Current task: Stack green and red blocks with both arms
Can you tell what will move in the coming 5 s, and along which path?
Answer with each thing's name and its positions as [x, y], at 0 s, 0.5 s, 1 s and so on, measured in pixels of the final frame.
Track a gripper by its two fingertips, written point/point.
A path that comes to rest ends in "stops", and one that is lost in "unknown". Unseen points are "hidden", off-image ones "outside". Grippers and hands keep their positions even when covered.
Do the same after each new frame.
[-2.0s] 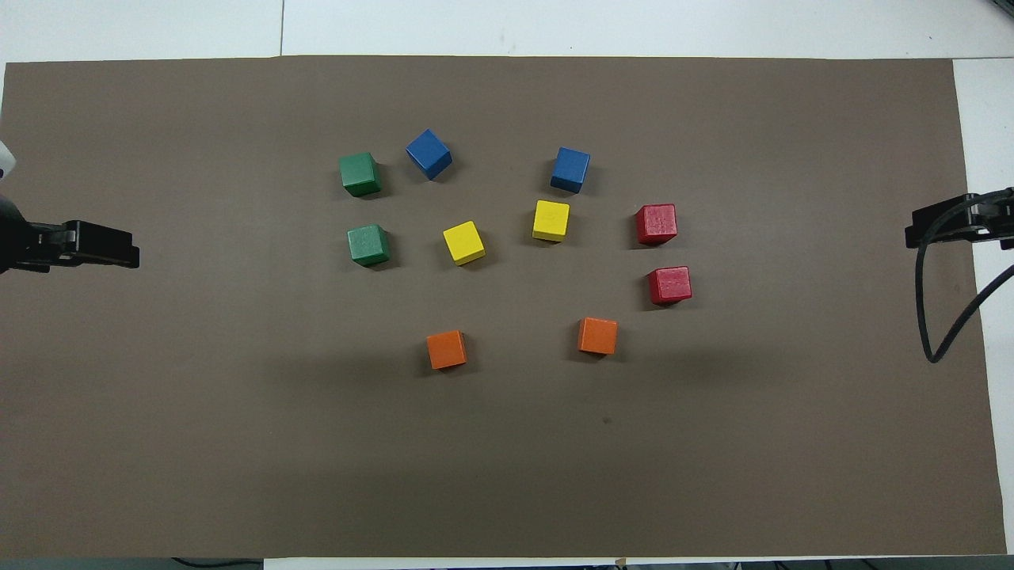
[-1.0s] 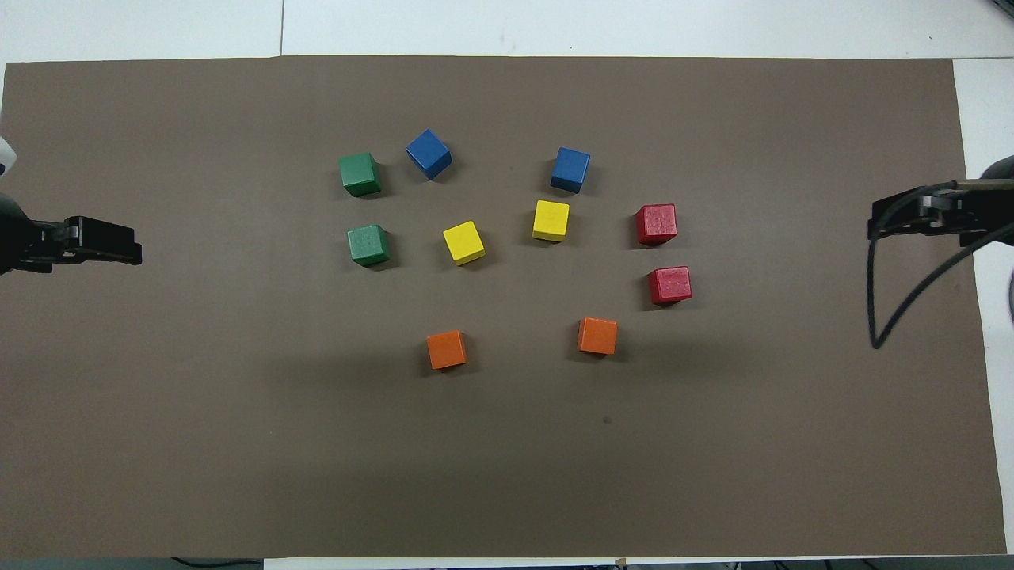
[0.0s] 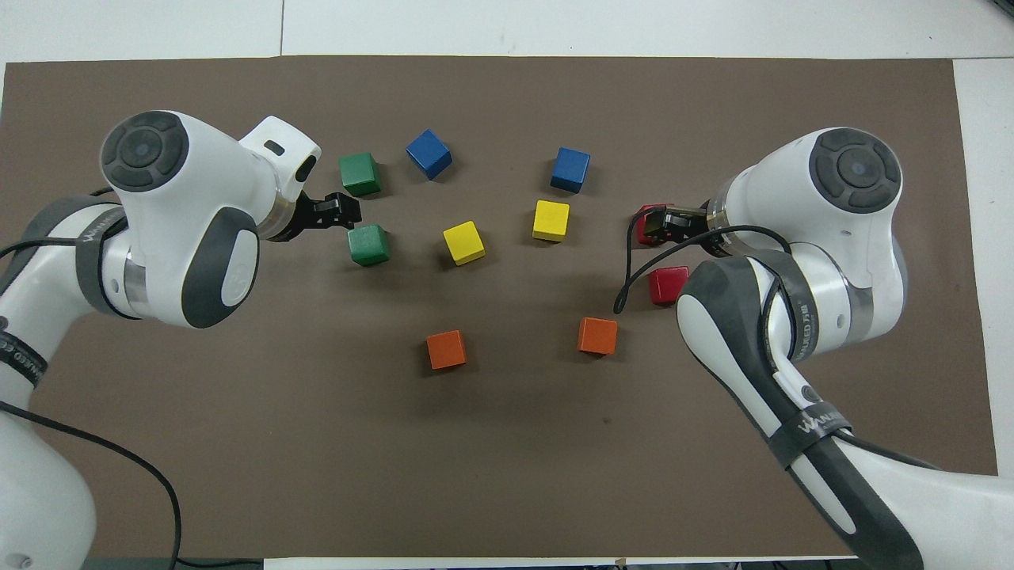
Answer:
green block: [368, 245] [368, 245] [368, 245] [368, 245] [365, 244] [192, 231] [117, 261] [141, 260] [150, 253] stops
red block: [670, 285] [670, 285] [670, 285] [670, 285] [755, 235] [833, 225] [821, 238] [814, 247] stops
robot's left gripper: [346, 219]/[287, 231] [386, 214]/[332, 228] [392, 223]/[340, 237] [393, 232]/[349, 245] [383, 234]/[353, 242] [222, 223]/[189, 226] [139, 256]/[106, 256] [161, 254]/[129, 253] [173, 250]/[131, 245] [166, 214]/[107, 208] [310, 168]/[252, 179]
robot's right gripper: [718, 248]/[658, 236] [700, 269]/[643, 259] [690, 289]/[635, 281] [683, 292]/[644, 288] [750, 247]/[716, 247] [846, 232]/[812, 236] [833, 241]/[801, 247] [827, 251]/[796, 256] [824, 251]/[793, 256] [828, 249]/[790, 254] [859, 231]/[802, 238]

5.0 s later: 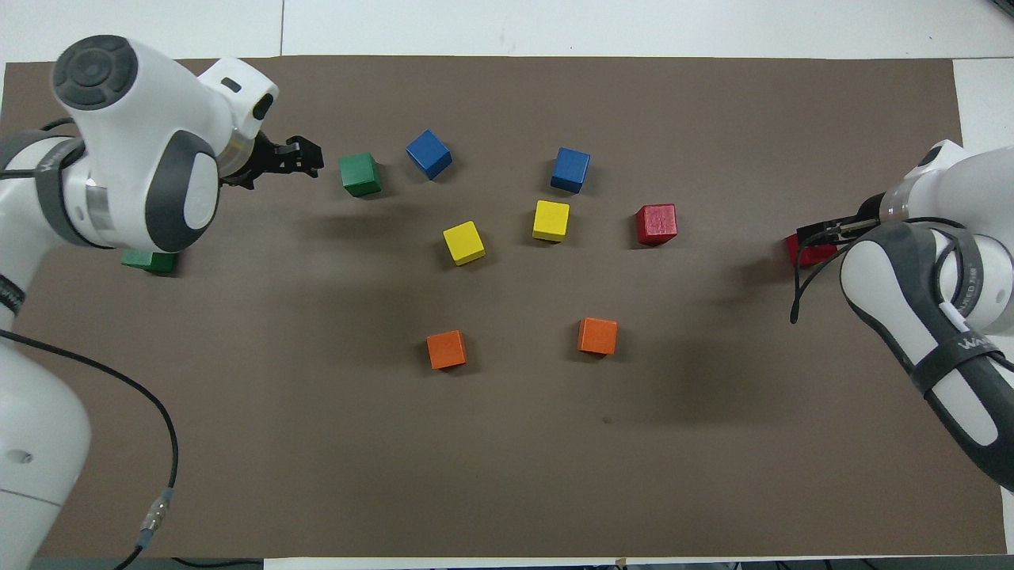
green block: [360, 174] [360, 174] [360, 174] [358, 174] [352, 173] [228, 166] [111, 211] [121, 220] [120, 227] [126, 233] [128, 236]
robot's left gripper: [310, 168]/[252, 179] [361, 153]/[308, 169] [380, 159]/[329, 175] [375, 166]/[334, 177] [364, 164]/[334, 172] [252, 161]/[217, 165] [137, 211]/[102, 203] [146, 225]/[114, 214] [145, 232]/[114, 224] [149, 235]/[117, 227] [152, 238]/[115, 229]
robot's right gripper: [859, 231]/[802, 238] [841, 182]/[773, 186] [735, 171]/[670, 169] [720, 174]/[667, 173] [695, 191]/[645, 191] [691, 208]/[643, 212] [693, 214]/[641, 220] [691, 211]/[640, 216] [687, 214]/[637, 218] [682, 217]/[632, 221] [679, 218]/[634, 222]

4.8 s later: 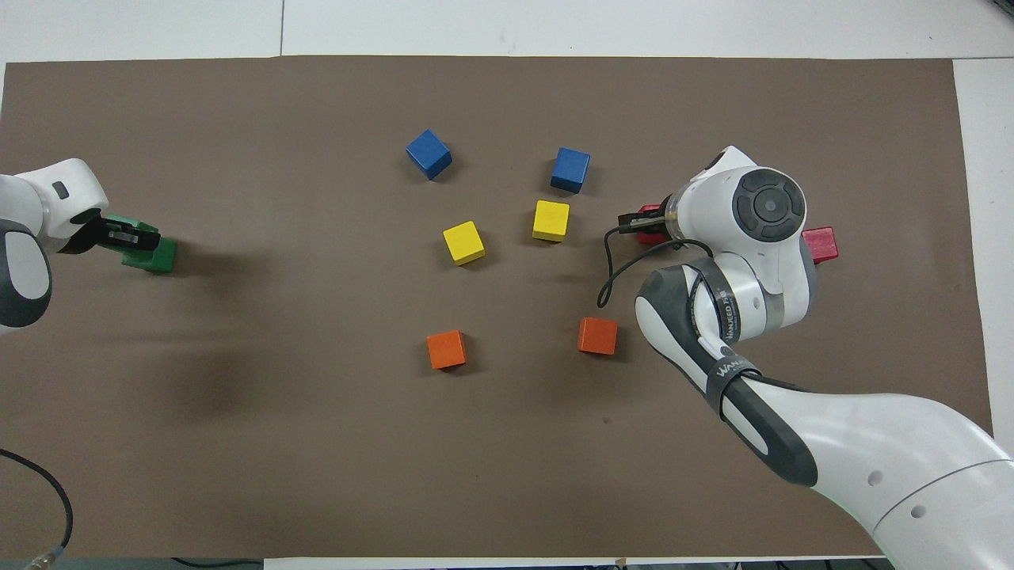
red block: [656, 223] [659, 223] [742, 206] [841, 205] [853, 210] [845, 218] [841, 223] [843, 218] [839, 220] [833, 231] [831, 238]
robot's left gripper: [150, 237]/[118, 229] [156, 237]/[99, 223] [116, 197]/[52, 187] [95, 197]/[21, 201] [84, 231]/[3, 247] [83, 235]/outside [95, 254]/[9, 268] [101, 242]/[15, 256] [105, 259]/[19, 271] stops
robot's right gripper: [681, 218]/[632, 222] [671, 219]/[640, 221] [746, 201]/[712, 205] [870, 200]/[833, 208] [876, 202]/[840, 211] [857, 216]/[823, 224] [854, 224]/[821, 232] [857, 212]/[823, 220] [854, 212]/[820, 218] [847, 228]/[814, 234] [845, 234]/[812, 241]

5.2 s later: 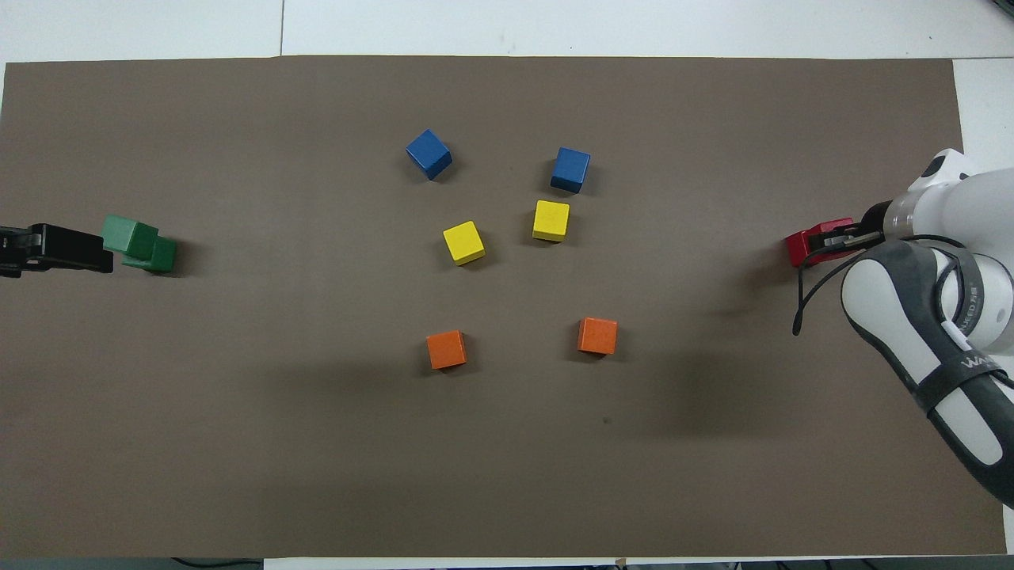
robot's right gripper: [845, 235]/[812, 242] [845, 235]/[812, 242] [860, 233]/[803, 244] [868, 217]/[810, 229] [908, 204]/[839, 212] [950, 241]/[872, 244] [960, 247]/[880, 251] [952, 246]/[871, 251] [962, 246]/[882, 250] stops

